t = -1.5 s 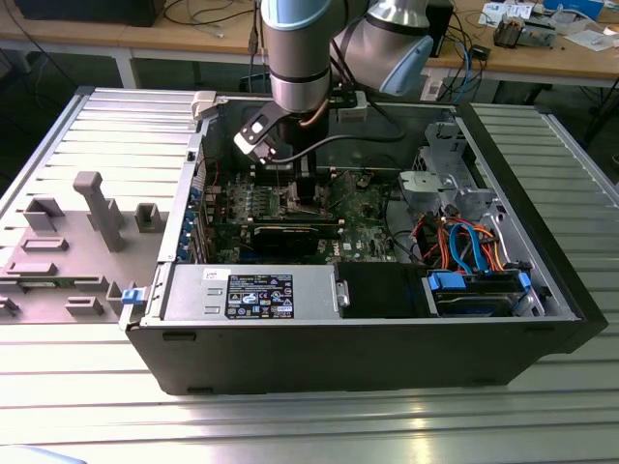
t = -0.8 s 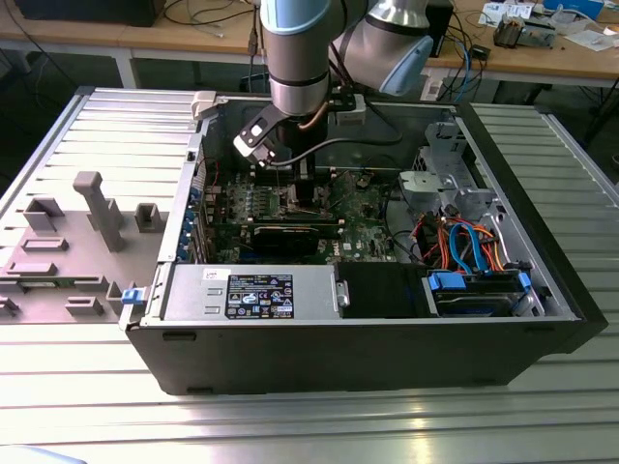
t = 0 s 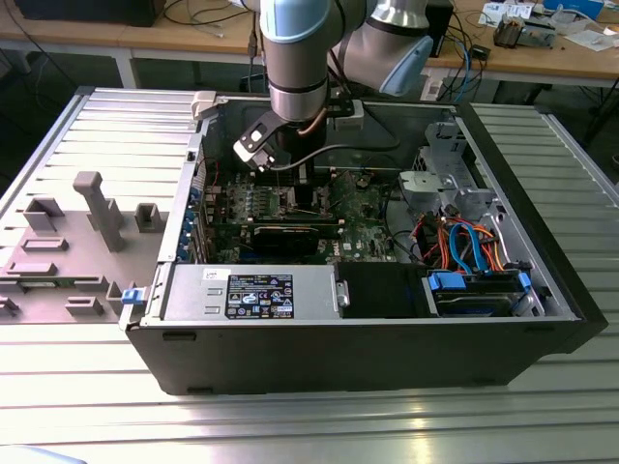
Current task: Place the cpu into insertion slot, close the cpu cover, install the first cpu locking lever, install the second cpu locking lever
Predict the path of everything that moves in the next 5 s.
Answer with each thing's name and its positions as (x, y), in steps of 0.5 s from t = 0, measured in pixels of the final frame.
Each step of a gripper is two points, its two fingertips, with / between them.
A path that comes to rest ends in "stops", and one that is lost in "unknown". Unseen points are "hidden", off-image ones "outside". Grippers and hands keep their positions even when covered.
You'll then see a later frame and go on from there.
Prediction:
gripper: (304, 209)/(303, 191) (304, 211)/(303, 192) (304, 212)/(303, 194) (304, 212)/(303, 194) (304, 213)/(303, 192) (304, 212)/(303, 190) (305, 207)/(303, 185) (305, 201)/(304, 188) (305, 196)/(304, 193) stops

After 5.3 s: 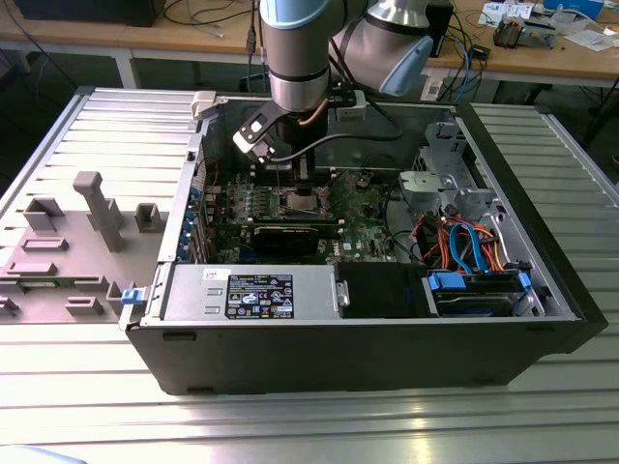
gripper: (305, 194)/(305, 194) (305, 194)/(305, 194) (302, 194)/(302, 193) (302, 185)/(302, 184) (302, 178)/(302, 178) stops

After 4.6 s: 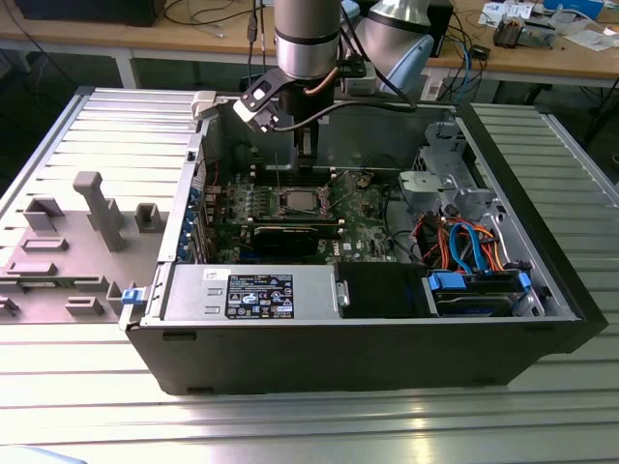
gripper: (305, 175)/(305, 175) (305, 175)/(305, 175) (307, 175)/(307, 175) (308, 174)/(308, 174) (310, 172)/(310, 172) (316, 172)/(316, 172) (322, 172)/(322, 172) (326, 173)/(326, 172) (330, 173)/(330, 172) (343, 173)/(343, 173) (354, 175)/(354, 174)

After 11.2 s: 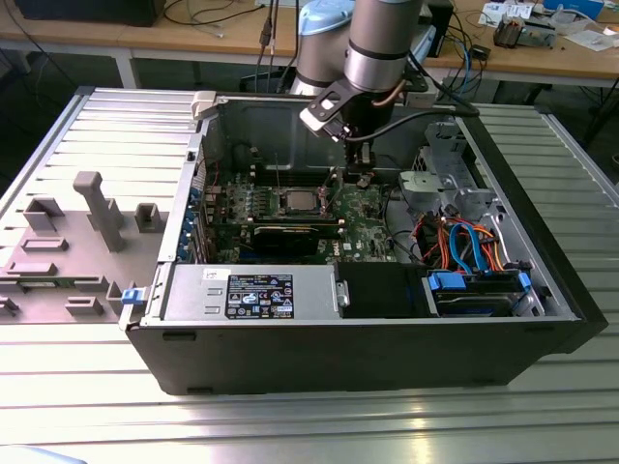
metal CPU socket cover: (331, 188) (330, 187) (329, 187) (329, 187) (327, 187) (326, 186) (326, 186) (325, 186) (325, 186) (324, 186) (315, 191)
gripper: (349, 182)/(349, 181) (348, 182)/(348, 181) (347, 182)/(347, 181) (344, 182)/(344, 181) (341, 182)/(341, 181) (340, 182)/(340, 181) (339, 182)/(339, 181) (337, 182)/(337, 181) stops

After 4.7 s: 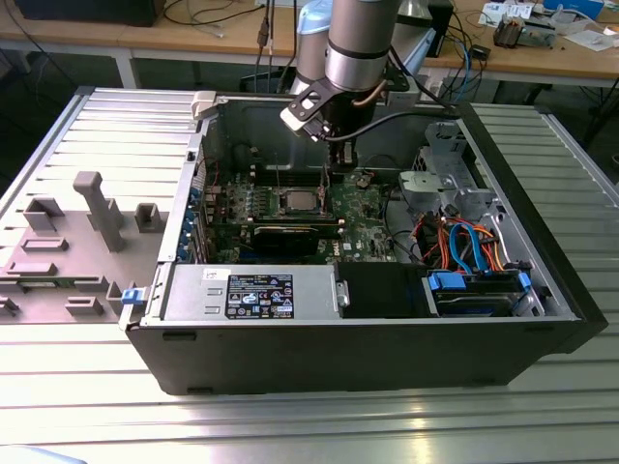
metal CPU socket cover: (324, 186) (309, 195) (303, 199) stops
gripper: (335, 182)/(334, 181) (333, 182)/(333, 181) (333, 182)/(333, 181) (333, 182)/(332, 181) (330, 182)/(330, 181) (326, 182)/(325, 182) stops

